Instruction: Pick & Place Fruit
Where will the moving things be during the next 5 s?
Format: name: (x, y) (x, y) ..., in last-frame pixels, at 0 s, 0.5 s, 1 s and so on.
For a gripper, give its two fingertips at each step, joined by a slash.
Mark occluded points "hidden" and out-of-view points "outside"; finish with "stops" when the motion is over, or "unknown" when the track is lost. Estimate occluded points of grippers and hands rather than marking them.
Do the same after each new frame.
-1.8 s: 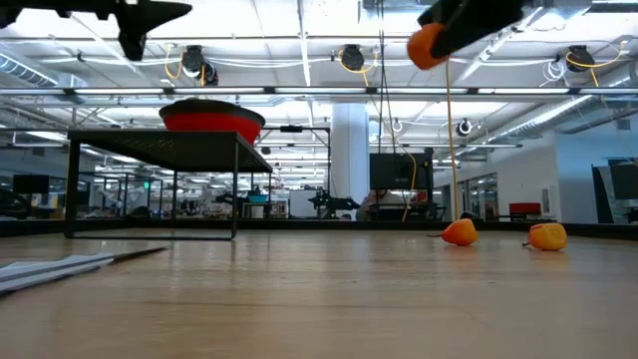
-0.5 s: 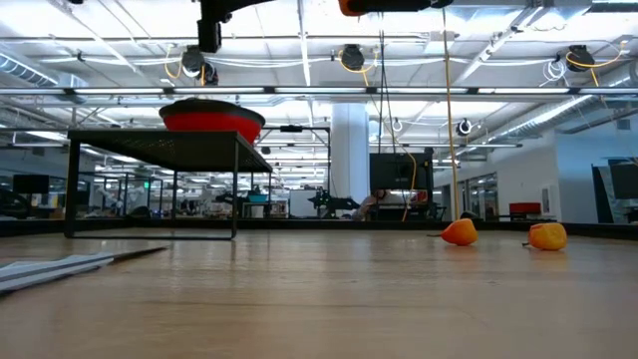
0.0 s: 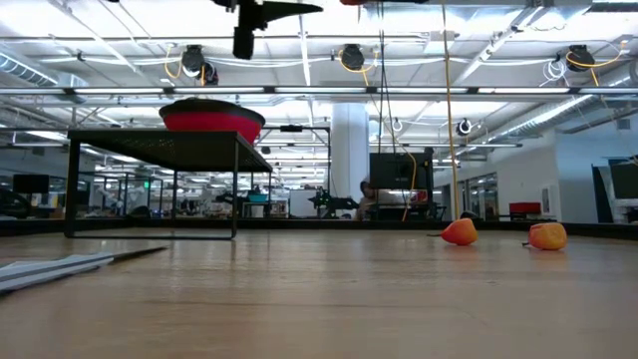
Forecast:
orange-red pear: (353, 0) (355, 0) hidden (346, 0) (344, 0) (343, 0) (342, 0) (344, 2) hidden hidden (264, 18)
robot's left gripper: (323, 1)/outside outside (347, 3)/outside outside outside outside outside outside outside outside (270, 23)/(276, 10)
robot's right gripper: outside outside outside outside (338, 2)/(336, 1) (338, 4)/(336, 4) (339, 5)/(336, 4) (354, 19)/(346, 22) (407, 58)/(399, 63) (424, 88)/(424, 89) (450, 67)/(450, 67)

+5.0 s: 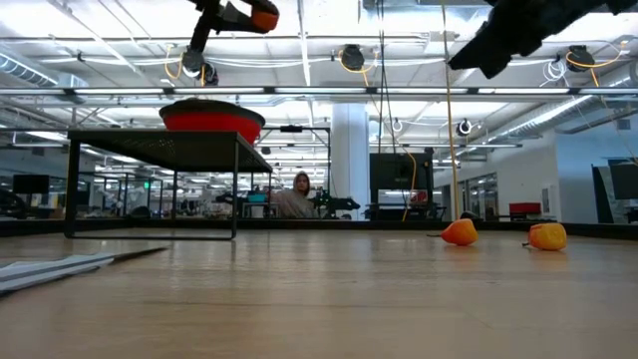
orange-red pear: (264, 18) (249, 23) (234, 29) (222, 50) (212, 95) hidden hidden hidden hidden hidden hidden
robot's left gripper: (270, 23)/(276, 10) (260, 35)/(267, 23) (236, 24)/(244, 15) (227, 62)/(235, 56) (217, 103)/(226, 100) (213, 122)/(222, 120) (209, 123)/(223, 120) (208, 123)/(225, 119) (224, 93)/(237, 82) (225, 43)/(231, 31) (245, 2)/outside
robot's right gripper: (450, 67)/(450, 67) (485, 39)/(485, 39) (510, 25)/(510, 25) (516, 18)/(516, 18) (516, 19)/(516, 19) (516, 19)/(516, 19) (516, 20)/(516, 20) (516, 20)/(516, 20) (516, 19)/(516, 20) (521, 27)/(521, 27) (545, 22)/(545, 22)

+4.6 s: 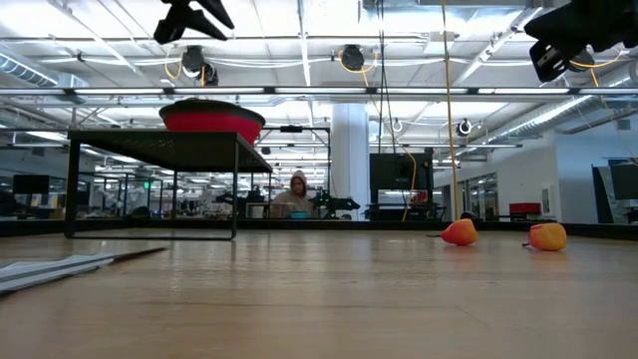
robot's left gripper: (227, 38)/(232, 27) outside outside (234, 6)/(233, 5) (189, 6)/(188, 5) (163, 13)/(162, 11) (158, 12)/(157, 9) (158, 12)/(157, 10) (156, 31)/(154, 29) stops
robot's right gripper: (526, 31)/(526, 31) (550, 20)/(550, 20) (575, 37)/(575, 37) (614, 1)/(614, 1) outside outside outside outside outside outside outside

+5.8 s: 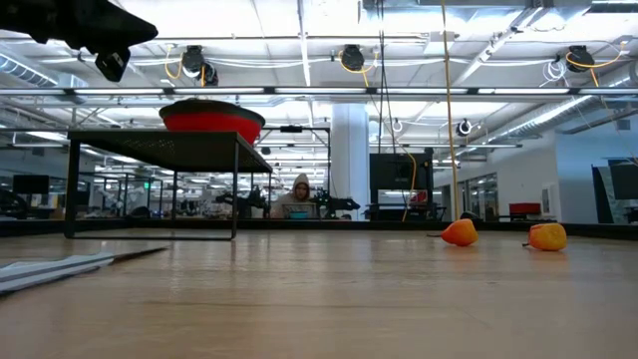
yellow-brown oval fruit: hidden hidden hidden (527, 55) (440, 2) hidden hidden hidden hidden hidden (359, 9)
robot's left gripper: (156, 31)/(155, 29) (158, 19)/(156, 16) outside outside outside outside outside outside outside outside outside
robot's right gripper: outside outside outside (558, 46)/(527, 69) outside/(443, 7) outside outside outside outside outside outside/(371, 13)

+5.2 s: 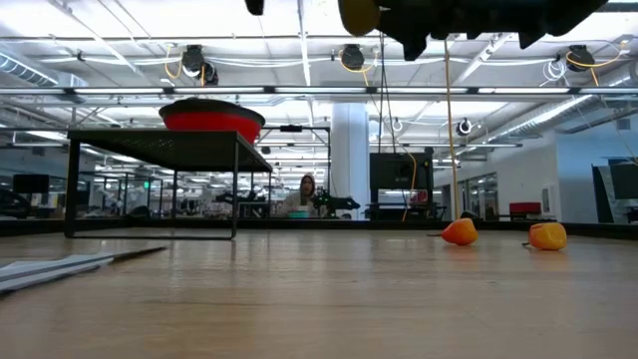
yellow-brown oval fruit: (359, 9) (361, 5) (363, 1) (359, 5) (356, 8) (353, 12) (349, 15) (310, 22) (261, 21) (238, 45) (226, 64)
robot's left gripper: outside (338, 3)/outside outside outside outside outside outside (333, 6)/outside (278, 9)/(285, 1) (253, 37)/(261, 36) (241, 56)/(248, 59)
robot's right gripper: outside/(365, 16) outside outside/(366, 7) outside/(363, 18) outside/(363, 19) outside/(363, 20) outside/(363, 26) (384, 15)/(373, 50) (403, 56)/(395, 77) (403, 69)/(401, 73) (406, 65)/(406, 65)

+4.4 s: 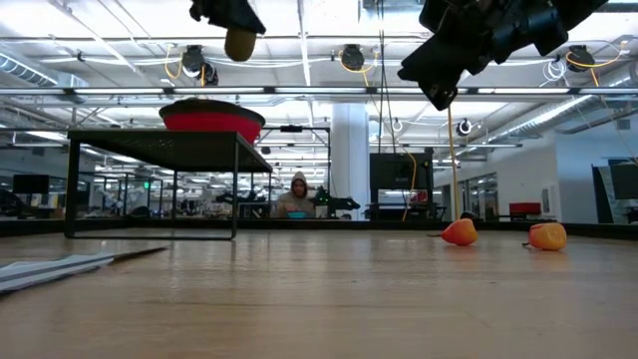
yellow-brown oval fruit: (240, 41) (227, 61) (221, 77) (222, 101) hidden hidden hidden hidden hidden hidden hidden
robot's left gripper: (256, 31)/(264, 29) (242, 53)/(250, 56) (237, 70)/(244, 74) (241, 96)/(246, 101) (238, 106)/(243, 111) (236, 111)/(242, 115) (232, 114)/(239, 118) (234, 100)/(243, 103) (232, 16)/(240, 3) outside outside
robot's right gripper: (403, 67)/(400, 74) (406, 66)/(406, 66) (427, 53)/(427, 53) (474, 59)/(474, 59) (481, 67)/(481, 67) stops

